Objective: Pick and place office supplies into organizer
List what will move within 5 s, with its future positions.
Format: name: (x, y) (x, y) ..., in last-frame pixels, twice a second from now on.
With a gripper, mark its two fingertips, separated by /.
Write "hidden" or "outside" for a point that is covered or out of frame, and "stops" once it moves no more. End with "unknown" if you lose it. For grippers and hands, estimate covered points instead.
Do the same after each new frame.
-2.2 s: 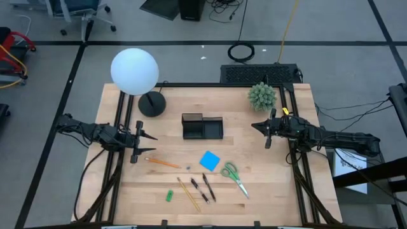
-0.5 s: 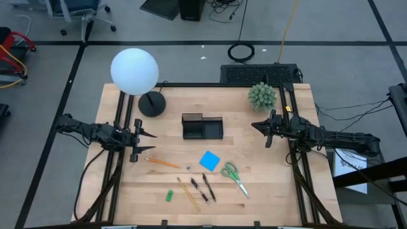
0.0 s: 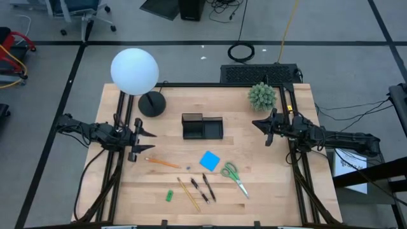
robot's left gripper: (156, 137)/(155, 146) (154, 126)/(154, 134) (151, 119)/(152, 126) (147, 116)/(146, 124) (148, 108)/(148, 119) (165, 123)/(164, 135) (167, 125)/(166, 136) (177, 133)/(176, 144) (182, 137)/(182, 148) (187, 141)/(186, 152) (189, 143)/(189, 153)
robot's right gripper: (252, 123)/(252, 123) (254, 119)/(254, 119) (257, 119)/(257, 119) (262, 117)/(262, 117) (264, 115)/(264, 115) (259, 128)/(259, 128) (243, 135)/(243, 134) (238, 151)/(238, 151) (239, 157)/(239, 157) (239, 159)/(238, 157) (235, 165)/(233, 158)

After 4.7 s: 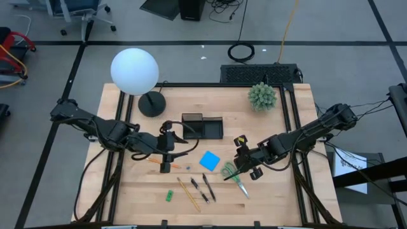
green-handled scissors: (233, 177) (233, 177) (233, 177) (233, 177) (234, 177) (235, 177) (237, 177) (239, 176) (236, 169) (232, 161) (228, 153)
robot's left gripper: (189, 143)/(188, 153) (189, 143)/(189, 153) (189, 143)/(189, 154) (189, 143)/(189, 154) (189, 143)/(189, 154) (189, 143)/(189, 154) (189, 143)/(189, 154) (189, 143)/(189, 154) (189, 143)/(189, 154) (188, 136)/(189, 146) (183, 133)/(185, 144)
robot's right gripper: (237, 162)/(234, 157) (235, 168)/(232, 161) (230, 167)/(227, 161) (228, 166)/(225, 159) (229, 165)/(226, 159) (229, 166)/(226, 160) (229, 165)/(228, 164) (228, 164)/(227, 163) (226, 160)/(225, 160) (222, 151)/(222, 150) (215, 141)/(215, 140)

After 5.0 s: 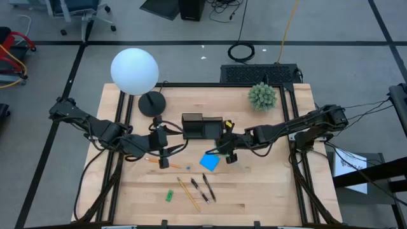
green-handled scissors: (228, 153) (213, 140) (206, 130) (202, 118) (201, 108) (199, 102) (196, 101) (196, 107) (195, 110) (194, 112) (193, 114)
robot's left gripper: (183, 133)/(185, 144) (178, 132)/(181, 143) (171, 127)/(175, 136) stops
robot's right gripper: (215, 141)/(215, 140) (207, 130)/(207, 129) (204, 117)/(204, 116) (203, 103)/(203, 103) (204, 90)/(205, 90) (202, 88)/(202, 87) (199, 87)/(199, 87) (196, 93)/(197, 92) (195, 98)/(195, 97) (195, 97)/(195, 97) (193, 100)/(193, 99)

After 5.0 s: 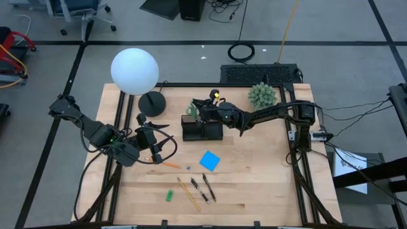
green-handled scissors: (193, 114) (191, 114) (189, 114) (186, 115) (184, 116) stops
robot's right gripper: (193, 100)/(193, 99) (192, 101)/(194, 97) (192, 104)/(196, 97) (192, 108)/(195, 100) (193, 116)/(196, 108) (203, 128)/(206, 119) (205, 144)/(208, 134) (210, 159)/(209, 149) (213, 157)/(211, 148) (216, 155)/(212, 146) (215, 156)/(209, 149)

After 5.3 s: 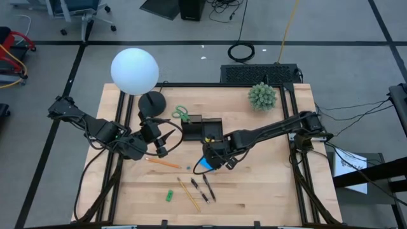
robot's right gripper: (214, 157)/(208, 150) (213, 163)/(207, 157) (212, 166)/(205, 160) (212, 163)/(205, 158) (210, 162)/(203, 157) (213, 164)/(202, 155) (214, 168)/(203, 158) (212, 165)/(201, 155) (215, 162)/(205, 152) stops

